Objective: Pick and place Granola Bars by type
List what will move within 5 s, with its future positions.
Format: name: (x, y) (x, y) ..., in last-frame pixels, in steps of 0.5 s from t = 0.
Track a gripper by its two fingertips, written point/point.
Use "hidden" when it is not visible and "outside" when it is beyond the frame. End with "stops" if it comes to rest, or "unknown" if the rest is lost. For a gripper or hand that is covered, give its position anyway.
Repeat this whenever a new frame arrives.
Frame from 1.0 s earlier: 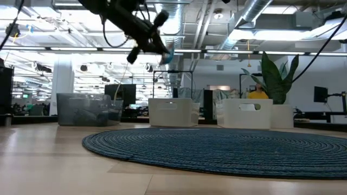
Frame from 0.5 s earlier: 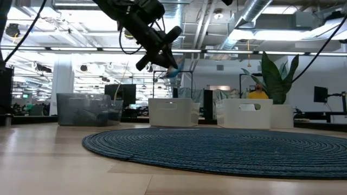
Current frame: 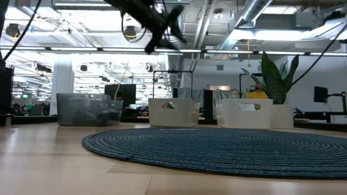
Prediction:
robot's left gripper: (180, 52)/(186, 45) outside outside outside outside outside outside outside (84, 7)/outside (81, 38)/(68, 28) (85, 45)/(75, 36)
robot's right gripper: outside outside outside outside/(267, 6) (279, 11)/(268, 29) (282, 31)/(270, 43) (282, 39)/(270, 49) (278, 41)/(268, 51) stops

